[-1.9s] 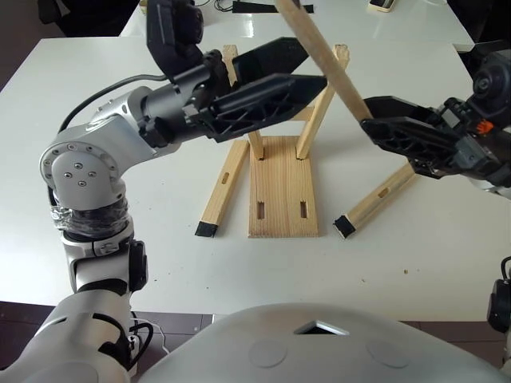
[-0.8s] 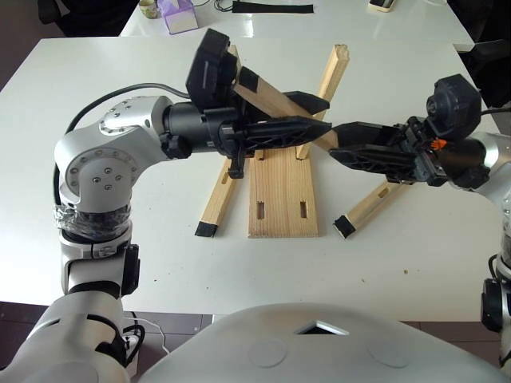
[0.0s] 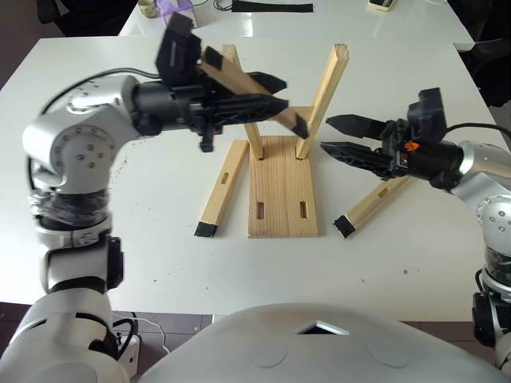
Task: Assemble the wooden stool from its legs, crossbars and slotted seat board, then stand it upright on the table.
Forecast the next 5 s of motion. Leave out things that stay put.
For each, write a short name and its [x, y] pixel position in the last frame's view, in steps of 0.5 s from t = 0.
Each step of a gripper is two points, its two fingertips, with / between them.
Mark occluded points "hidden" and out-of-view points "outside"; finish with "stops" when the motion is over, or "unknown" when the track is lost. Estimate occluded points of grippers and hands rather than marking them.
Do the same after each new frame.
short wooden crossbar: [254, 92] [194, 136] [198, 152] [201, 162] [206, 165] [214, 167] [216, 172] [215, 180] [219, 183] [221, 182] [230, 191]
wooden leg with black tip: [223, 188] [223, 188] [223, 188] [223, 188] [228, 189] [235, 191] [233, 195] [231, 205] [231, 208] [232, 209] [237, 218]
left gripper: [287, 84]/[289, 103] [218, 132]/[220, 149] [218, 147]/[219, 163] [219, 157]/[219, 172] [222, 158]/[223, 174] [231, 162]/[230, 177] [234, 170]/[233, 184] [234, 179]/[232, 193] [238, 183]/[236, 196] [239, 181]/[238, 195] [244, 188]/[248, 212]
right gripper: [326, 120]/[320, 144] [349, 129]/[339, 150] [342, 145]/[332, 166] [338, 154]/[329, 176] [337, 154]/[330, 176] [336, 158]/[330, 180] [335, 163]/[328, 185] [333, 166]/[326, 188] [331, 168]/[325, 191] [328, 172]/[323, 195] [331, 173]/[325, 195]

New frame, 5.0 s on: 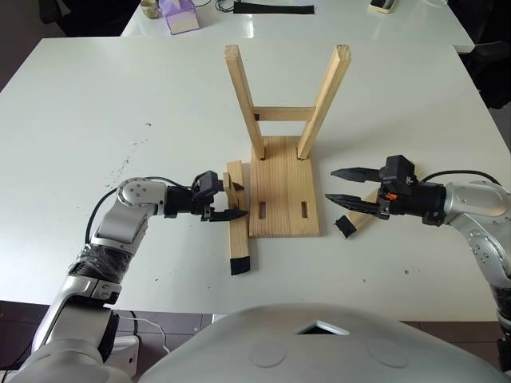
short wooden crossbar: [230, 191] [226, 191] [220, 188] [220, 189] [219, 189] [219, 189] [220, 191] [220, 191] [218, 191] [217, 191] [214, 188]
wooden leg with black tip: [237, 218] [228, 216] [228, 215] [228, 215] [228, 215] [228, 215] [228, 215] [228, 215] [228, 215] [228, 215] [225, 212]
left gripper: [244, 188]/[248, 212] [224, 174]/[233, 216] [217, 167]/[232, 207] [211, 116]/[231, 151] [234, 98]/[250, 125] [244, 124]/[259, 150] [251, 197]/[267, 225] [244, 235]/[263, 259] [216, 217]/[239, 234] [203, 211]/[229, 225] [209, 219]/[234, 232]
right gripper: [331, 173]/[325, 195] [332, 169]/[327, 191] [334, 167]/[329, 189] [337, 163]/[332, 185] [333, 160]/[328, 183] [335, 162]/[330, 185] [343, 172]/[336, 194] [347, 179]/[339, 201] [348, 183]/[337, 204] [345, 183]/[333, 203] [337, 177]/[326, 197]

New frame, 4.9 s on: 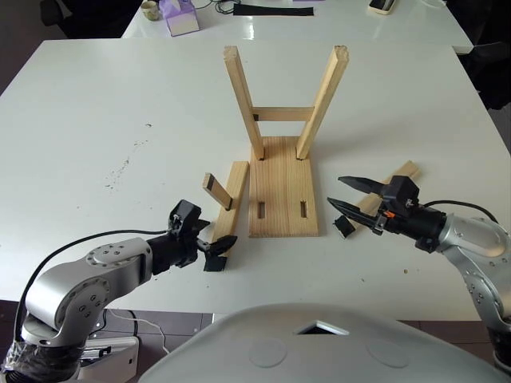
short wooden crossbar: [217, 191] [202, 173] [186, 154] [149, 106] [107, 51] hidden [234, 13] [242, 29] [241, 43] [273, 30] [315, 52]
wooden leg with black tip: [228, 215] [214, 198] [201, 180] [179, 125] [171, 44] [233, 32] [314, 56] [344, 65] [352, 64] [357, 55] [368, 77]
left gripper: [211, 223]/[237, 237] [199, 203]/[223, 214] [188, 183]/[209, 191] [167, 138]/[188, 141] [156, 53]/[186, 52] [211, 22]/[245, 34] [279, 64]/[305, 97] [294, 84]/[318, 120] [295, 93]/[316, 130] [281, 111]/[298, 148] [253, 146]/[267, 178]
right gripper: [338, 178]/[327, 199] [336, 171]/[325, 191] [335, 164]/[323, 184] [339, 146]/[326, 166] [350, 93]/[343, 123] [343, 47]/[351, 92] [320, 42]/[338, 95] [313, 44]/[328, 97] [312, 58]/[320, 99] [327, 38]/[333, 77] [349, 51]/[352, 85]

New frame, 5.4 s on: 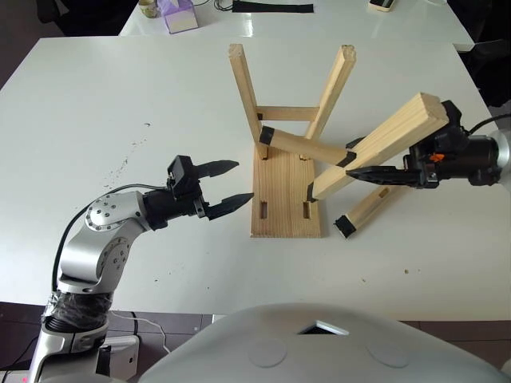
short wooden crossbar: [307, 147] [295, 180] [290, 187] [288, 192] [285, 188] [270, 182] stops
wooden leg with black tip: [378, 147] [359, 176] [351, 181] [347, 186] [343, 179] [326, 176] stops
slotted seat board with two legs attached: [287, 156] [287, 156] [287, 156] [286, 156] [283, 154] [271, 149] stops
left gripper: [239, 164]/[255, 194] [229, 164]/[245, 191] [228, 164]/[243, 191] [225, 163]/[241, 188] [224, 159]/[240, 184] [222, 152]/[236, 179] [211, 160]/[229, 183] [201, 167]/[222, 187] [198, 170]/[221, 188] [201, 170]/[224, 187] [207, 171]/[229, 188]
right gripper: [345, 146]/[345, 172] [331, 174]/[332, 200] [324, 177]/[326, 203] [321, 182]/[324, 207] [318, 176]/[321, 200] [303, 172]/[305, 196] [342, 168]/[332, 190] [380, 164]/[359, 184] [387, 178]/[365, 200] [371, 204]/[358, 232] [372, 212]/[362, 242]

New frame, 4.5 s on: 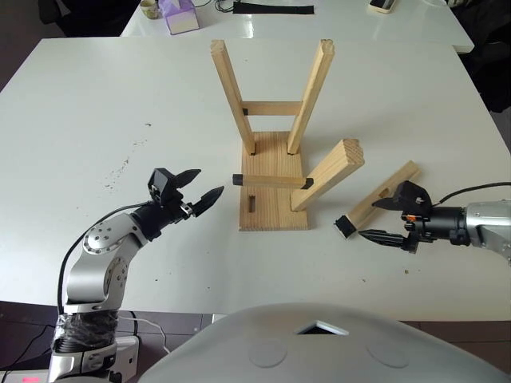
wooden leg with black tip: [378, 199] [376, 195] [374, 191] [377, 189] [380, 189] [379, 189] [383, 158] [410, 39] [345, 41] [269, 65] [254, 79]
left gripper: [201, 170]/[224, 187] [207, 171]/[229, 188] [213, 172]/[234, 189] [210, 172]/[232, 189] [201, 165]/[224, 182] [196, 159]/[220, 175] [175, 125]/[203, 139] [155, 8]/[193, 22] [237, 4]/[279, 23] [259, 25]/[281, 95] [268, 64]/[284, 114]
right gripper: [371, 204]/[358, 232] [372, 212]/[362, 242] [372, 219]/[366, 252] [383, 182]/[364, 214] [396, 177]/[365, 199] [396, 196]/[371, 210] [402, 171]/[383, 180] [434, 67]/[410, 82] [388, 57]/[375, 95] [359, 103]/[355, 146] [348, 113]/[344, 154]

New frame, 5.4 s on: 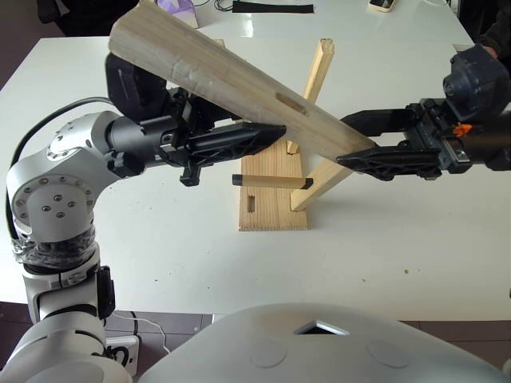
wooden leg with black tip: [243, 91] [246, 78] [250, 66] [244, 84] [252, 99] [257, 108] [209, 61] [144, 91] [184, 168] [196, 179] [195, 180]
left gripper: [275, 94]/[287, 128] [270, 56]/[280, 96] [265, 17]/[273, 64] [275, 46]/[280, 109] [279, 74]/[280, 114] [277, 81]/[279, 123] [228, 21]/[231, 57] [161, 69]/[170, 103] [191, 152]/[197, 176] [205, 164]/[209, 191] [204, 166]/[205, 192]
right gripper: [339, 120]/[336, 160] [343, 117]/[340, 157] [347, 113]/[344, 154] [344, 123]/[344, 165] [343, 127]/[344, 167] [342, 129]/[347, 172] [411, 25]/[438, 45] [402, 134]/[401, 152] [397, 136]/[394, 156] [390, 137]/[386, 156] [388, 137]/[384, 158]

